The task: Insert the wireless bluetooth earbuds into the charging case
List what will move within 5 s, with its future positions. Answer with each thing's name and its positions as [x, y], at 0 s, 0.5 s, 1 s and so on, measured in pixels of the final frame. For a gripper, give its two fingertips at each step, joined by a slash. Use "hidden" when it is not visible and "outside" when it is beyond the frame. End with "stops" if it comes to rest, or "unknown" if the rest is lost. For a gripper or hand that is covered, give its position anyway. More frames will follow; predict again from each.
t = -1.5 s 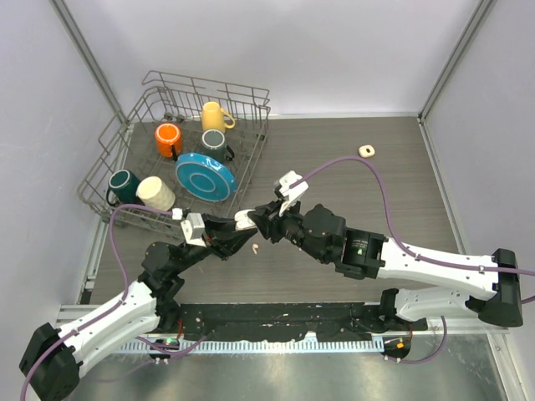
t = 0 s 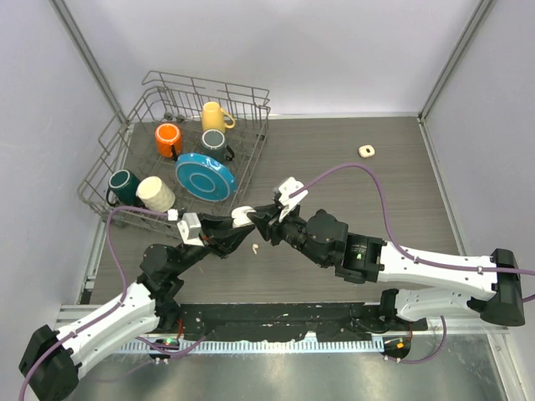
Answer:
robot's right gripper: [249, 213]/[254, 209] [248, 214]/[253, 209] [245, 218]/[251, 212] [238, 215]/[261, 198] [248, 206]/[263, 200] [239, 217]/[250, 218] [237, 220]/[243, 222] [237, 220]/[242, 222] [239, 220]/[246, 219] [242, 216]/[254, 213] [270, 200]/[283, 195]

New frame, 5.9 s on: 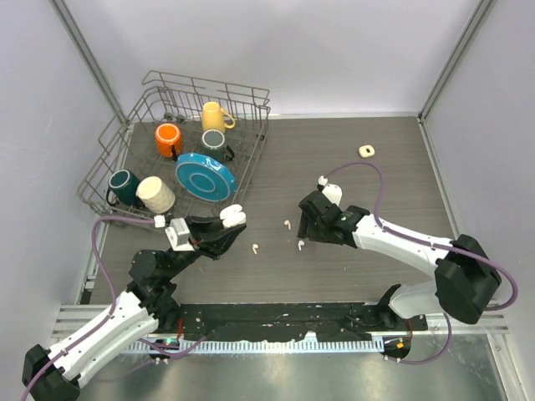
robot's right gripper: [301, 232]/[318, 235] [301, 238]/[313, 239] [297, 238]/[309, 239] stops

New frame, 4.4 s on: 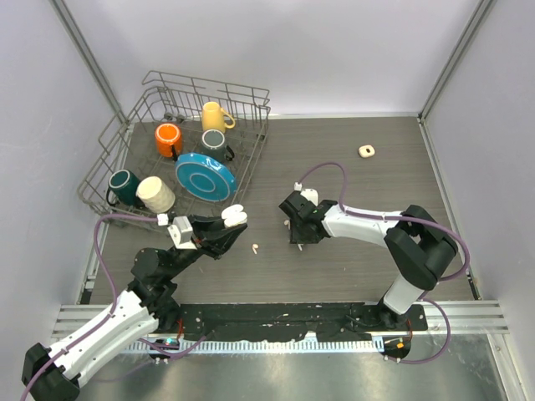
white earbud: [299, 246] [300, 246] [301, 246] hidden [286, 205] [267, 197] [243, 203] hidden hidden hidden hidden
robot's right gripper: [296, 240]/[306, 240] [299, 240]/[306, 240] [300, 240]/[305, 240] [299, 223]/[305, 224] [288, 196]/[293, 196] [269, 187]/[273, 186] [243, 193]/[247, 191] [233, 207]/[238, 204] stops

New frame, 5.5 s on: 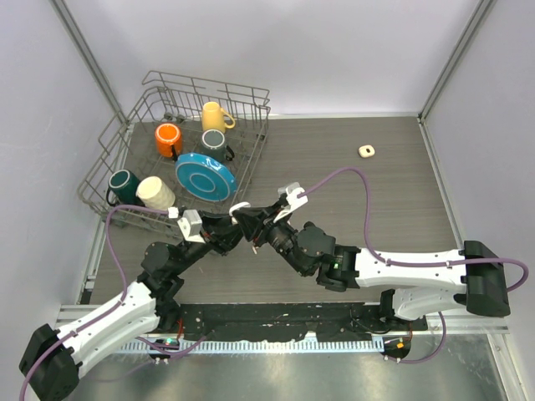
white charging case: [240, 213] [238, 212] [234, 211] [232, 212] [230, 214] [227, 218] [241, 219] [253, 218] [257, 220] [267, 214] [293, 215]
robot's left gripper: [247, 213]/[251, 219] [246, 212]/[250, 218] [242, 211]/[247, 218] [241, 213]/[246, 219] [236, 214]/[240, 221] [235, 218]/[239, 225] [250, 220]/[253, 228] [261, 218]/[264, 226] [263, 219]/[266, 227] [266, 214]/[269, 221] [293, 221]/[297, 225]
robot's right gripper: [235, 211]/[240, 209] [226, 215]/[241, 207] [228, 207]/[247, 196] [255, 192]/[283, 185] [292, 200]/[320, 203] [296, 218]/[324, 221] [278, 188]/[308, 189] [253, 193]/[280, 188] [258, 207]/[283, 202] [283, 206]/[309, 207] [342, 183]/[370, 198]

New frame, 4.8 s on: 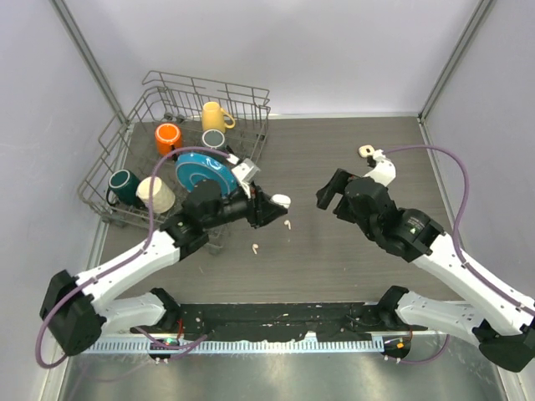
white charging case: [280, 201] [309, 228] [324, 244] [324, 250] [322, 252] [322, 254] [321, 254] [318, 252] [316, 250] stops
robot's left gripper: [283, 206]/[287, 210] [312, 240]/[316, 243] [327, 250]/[332, 253] [324, 257]/[329, 259] [321, 256]/[327, 258] [318, 256]/[327, 260] [314, 253]/[324, 258] [309, 248]/[320, 254] [307, 244]/[318, 251] [307, 227]/[318, 235] [260, 203]/[287, 221]
robot's right gripper: [320, 192]/[348, 202] [363, 178]/[391, 196] [360, 184]/[387, 201] [370, 183]/[397, 201] [377, 183]/[404, 201] [376, 184]/[402, 203] [374, 185]/[400, 203] [372, 186]/[399, 204] [369, 187]/[396, 204] [370, 186]/[399, 203] [358, 183]/[387, 198]

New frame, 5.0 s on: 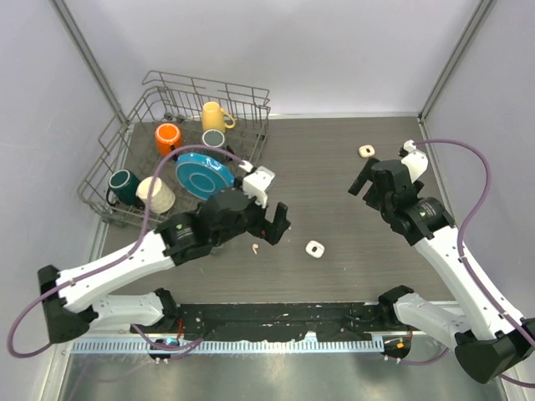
cream charging case: [366, 151] [366, 151] [366, 151] [366, 151] [366, 151] [366, 151] [366, 151] [366, 151] [365, 151] [360, 169] [356, 187]
robot's left gripper: [262, 204]/[289, 222] [228, 195]/[258, 209] [223, 195]/[253, 210] [219, 192]/[250, 208] [225, 193]/[256, 209] [224, 191]/[255, 205] [225, 190]/[255, 204] [226, 191]/[256, 205] [225, 191]/[255, 205] [222, 192]/[253, 204] [227, 199]/[257, 207]
robot's right gripper: [358, 183]/[388, 199] [355, 165]/[381, 183] [377, 152]/[395, 175] [375, 130]/[388, 150] [369, 140]/[383, 156] [366, 143]/[378, 158] [365, 145]/[376, 157] [364, 145]/[376, 158] [363, 147]/[372, 157] [359, 154]/[368, 164] [354, 184]/[363, 195]

